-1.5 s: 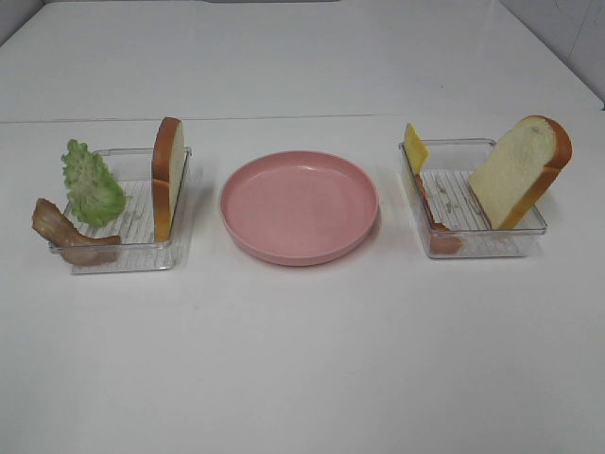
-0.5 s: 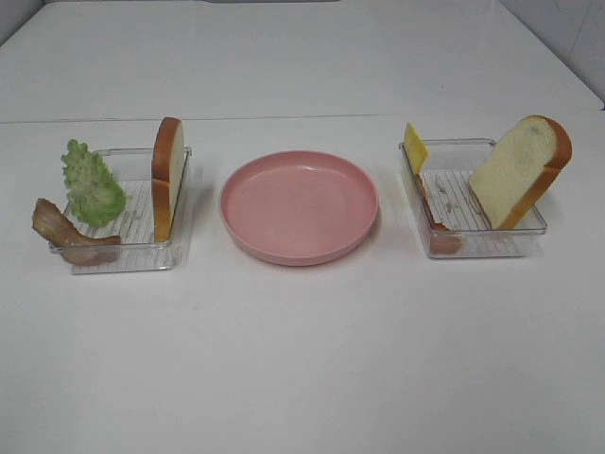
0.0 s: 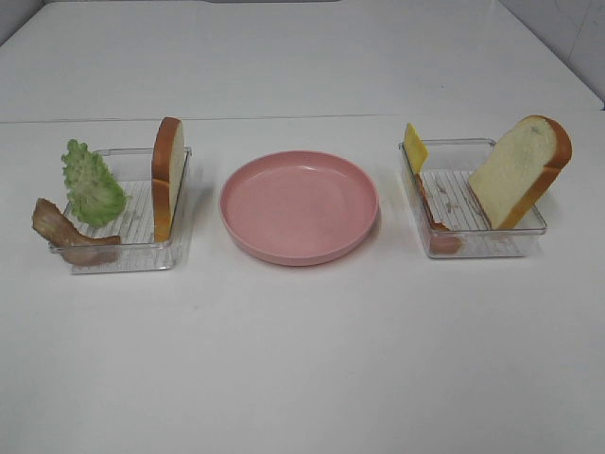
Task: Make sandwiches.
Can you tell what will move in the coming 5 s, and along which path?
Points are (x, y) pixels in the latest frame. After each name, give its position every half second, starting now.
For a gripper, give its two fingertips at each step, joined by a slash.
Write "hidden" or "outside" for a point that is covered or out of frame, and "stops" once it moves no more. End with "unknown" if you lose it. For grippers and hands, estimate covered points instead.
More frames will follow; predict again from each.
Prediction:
white bread slice: (167, 179) (167, 179) (167, 179) (167, 179) (167, 179) (167, 179) (167, 179) (161, 180) (165, 167) (211, 90) (285, 127)
left gripper: outside outside outside outside (76, 103)/(155, 102) (123, 129)/(196, 133) (135, 153)/(197, 159) (144, 152)/(169, 157) (145, 134)/(170, 140) (177, 57)/(202, 60) (246, 100)/(269, 99)

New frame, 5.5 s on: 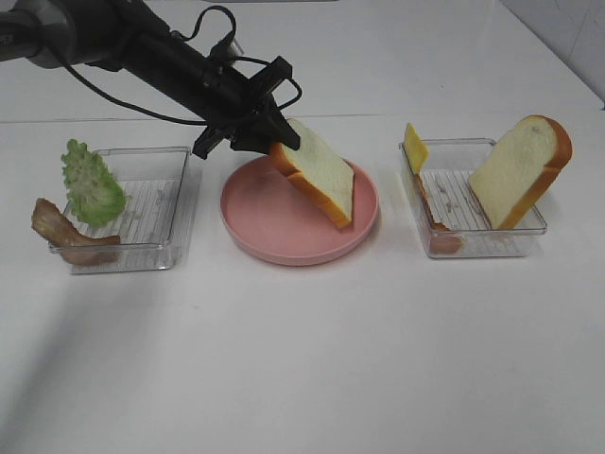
white bread slice: (314, 173) (306, 178) (299, 182) (292, 187) (292, 203) stops
left gripper: (277, 152)/(299, 147) (264, 158)/(302, 151) (251, 163)/(306, 156) (239, 169)/(309, 160) (240, 176)/(311, 168) (215, 142)/(288, 139) (112, 96)/(191, 87) (65, 116)/(141, 107) (27, 146)/(100, 138) (46, 180)/(102, 175) (67, 178)/(84, 175)

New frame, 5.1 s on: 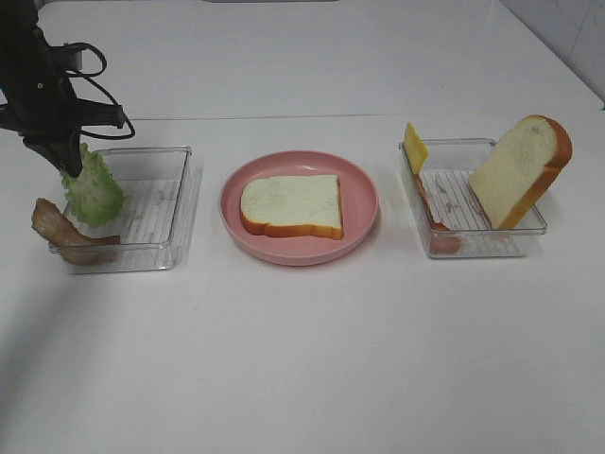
green lettuce leaf: (92, 185) (137, 116) (188, 116) (242, 150) (296, 185) (293, 195) stops
left gripper: (73, 177)/(78, 174) (120, 109)/(125, 105) (170, 109)/(176, 106) (222, 144)/(228, 140) (275, 179)/(280, 175) (247, 181)/(302, 170) (170, 128)/(235, 119) (102, 137)/(161, 129) (35, 156)/(87, 149) (1, 185)/(60, 183) (13, 219)/(79, 221)

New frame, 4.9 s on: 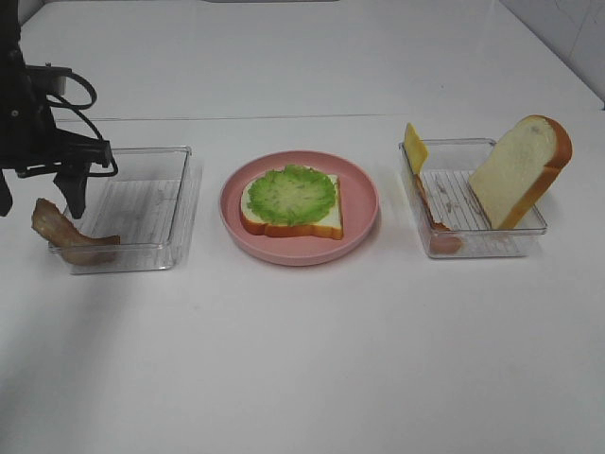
brown bacon strip: (72, 237) (72, 238) (81, 232) (123, 179) (232, 152) (336, 131) (323, 180) (292, 188) (291, 192) stops
left gripper: (4, 216)/(78, 219) (38, 228)/(82, 228) (66, 218)/(73, 218) (121, 166)/(128, 164) (228, 137)/(234, 132) (329, 113)/(335, 106) (301, 166)/(311, 159) (251, 184)/(283, 171) outside outside outside

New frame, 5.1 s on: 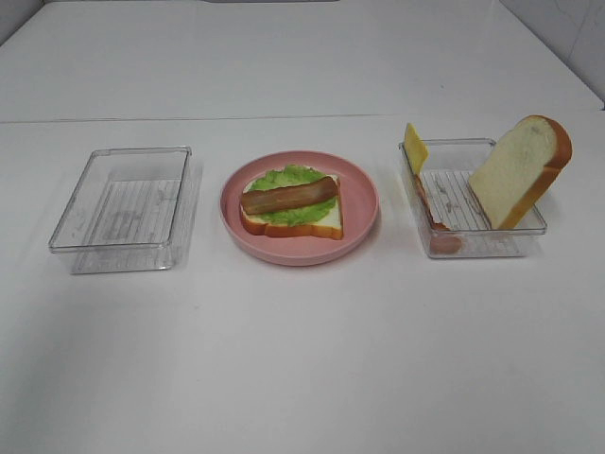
pinkish bacon strip: (434, 220) (434, 220) (434, 220) (434, 220) (434, 220) (434, 220) (434, 220) (434, 220) (434, 220) (434, 220) (433, 207)
right gripper: outside outside outside outside outside (582, 129)/(602, 152) (488, 107)/(550, 127) (405, 147)/(470, 156) (400, 182)/(452, 184) (406, 204)/(438, 203) (422, 190)/(431, 191)

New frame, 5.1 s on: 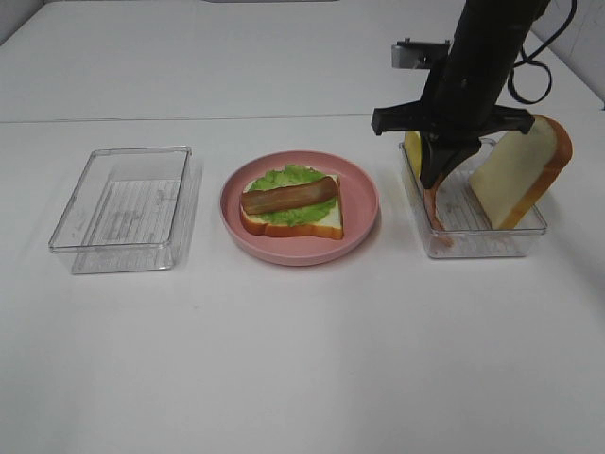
pinkish bacon strip: (433, 204) (382, 132) (281, 121) (231, 156) (253, 179) (262, 188) (272, 197) (277, 201) stops
right gripper: (424, 187)/(430, 188) (391, 105)/(396, 108) (289, 91)/(294, 96) (237, 126)/(241, 133) (264, 153)/(270, 160) (293, 139)/(321, 144) (323, 125)/(371, 128) (368, 106)/(427, 109) (401, 107)/(456, 110) (396, 138)/(437, 140) (399, 151)/(428, 152)

